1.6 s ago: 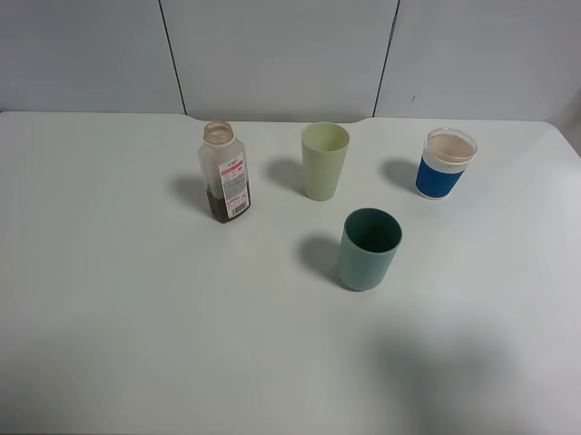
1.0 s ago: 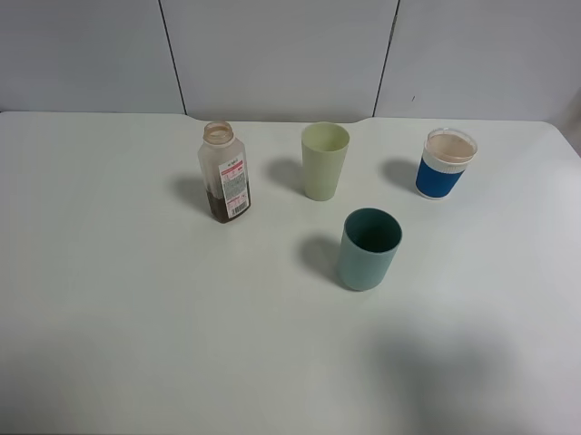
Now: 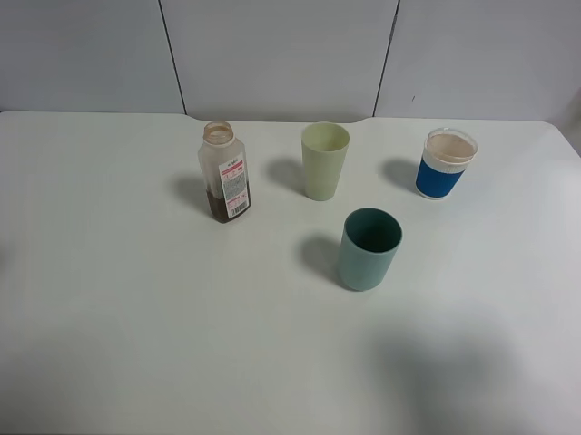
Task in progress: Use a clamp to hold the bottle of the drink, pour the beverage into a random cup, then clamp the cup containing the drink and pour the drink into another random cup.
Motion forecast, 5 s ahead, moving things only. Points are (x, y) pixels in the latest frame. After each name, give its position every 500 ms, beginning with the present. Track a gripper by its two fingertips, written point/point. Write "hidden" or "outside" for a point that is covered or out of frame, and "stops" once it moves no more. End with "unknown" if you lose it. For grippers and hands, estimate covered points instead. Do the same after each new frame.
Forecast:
clear plastic drink bottle: (225, 175) (225, 175) (225, 175) (225, 175) (225, 175) (225, 175) (225, 175) (225, 174) (213, 166) (191, 154) (170, 142)
left gripper: outside outside (150, 214)/(102, 172) (175, 212)/(128, 172) (209, 209)/(163, 173) (238, 201)/(193, 168) (255, 190)/(211, 160) (258, 185)/(220, 161) (241, 177)/(209, 157) (218, 164)/(185, 145) (195, 151)/(161, 133)

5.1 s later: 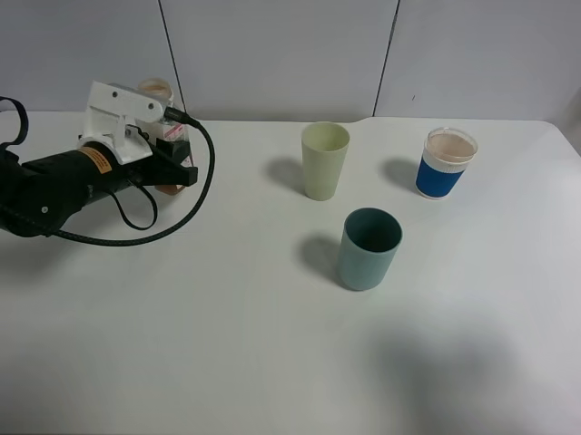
clear plastic drink bottle: (164, 139) (177, 140) (200, 147) (238, 162) (265, 172) (278, 175) (290, 178) (300, 176) (305, 166) (307, 161) (307, 157)
left gripper: (190, 148)/(155, 130) (199, 155)/(163, 130) (219, 164)/(183, 133) (253, 178)/(224, 142) (277, 189)/(255, 148) (285, 193)/(272, 149) (294, 198)/(288, 151) (300, 198)/(302, 149) (301, 189)/(313, 140) (301, 183)/(317, 136) (300, 180)/(319, 134)

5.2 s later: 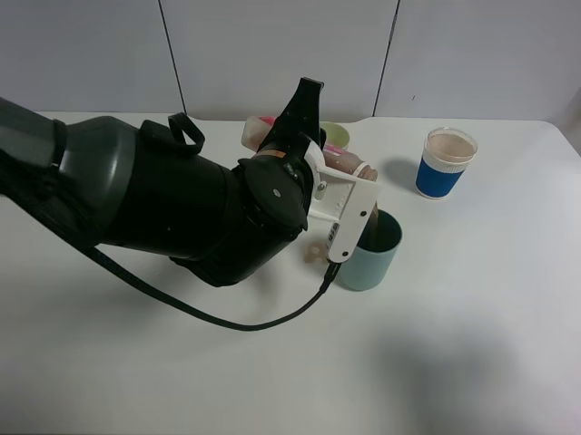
clear plastic drink bottle: (307, 156) (307, 151) (307, 146) (309, 141) (309, 137) (316, 130) (329, 121) (346, 112) (359, 119) (371, 134) (311, 109)
left gripper: (300, 179)/(320, 133) (298, 173)/(321, 130) (297, 169)/(322, 127) (297, 163)/(327, 125) (295, 159)/(327, 122) (298, 150)/(335, 118) (309, 140)/(351, 111) (323, 130)/(368, 105) (341, 136)/(373, 102) (361, 150)/(371, 99) (318, 134)/(288, 90)

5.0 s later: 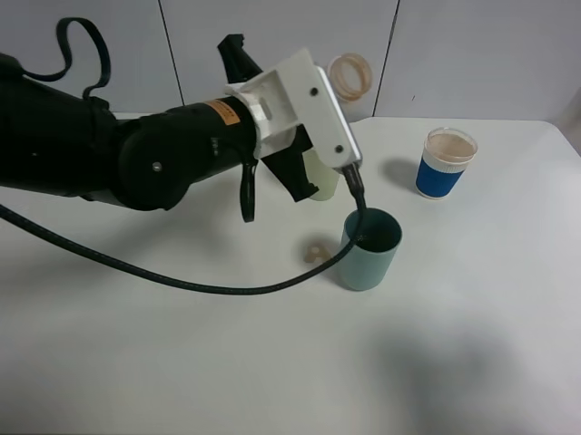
clear plastic drink bottle: (305, 106) (210, 120) (175, 138) (155, 156) (135, 174) (129, 179) stops
left gripper: (314, 132)/(281, 90) (229, 141)/(192, 118) (196, 154)/(159, 135) (176, 167)/(140, 149) (156, 181)/(121, 163) (152, 181)/(111, 162) (152, 176)/(100, 155) (128, 159)/(59, 141) outside outside outside

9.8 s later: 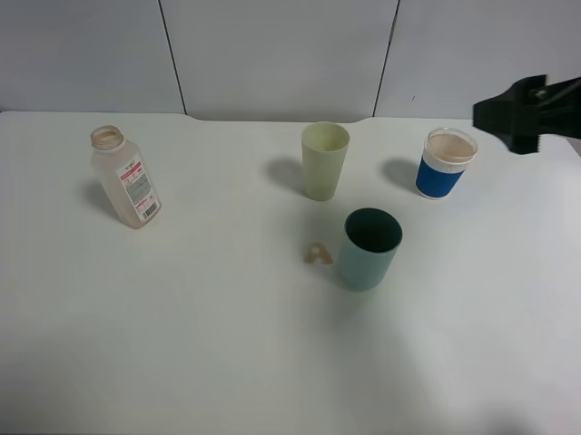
right gripper: (473, 113)/(536, 82) (372, 138)/(447, 95) (348, 194)/(418, 144) (362, 242)/(429, 199) (372, 275)/(438, 237) (357, 275)/(419, 237) (343, 275)/(403, 236) (337, 274)/(397, 236) (331, 273)/(391, 235) (327, 271)/(385, 236) (331, 266)/(386, 238)

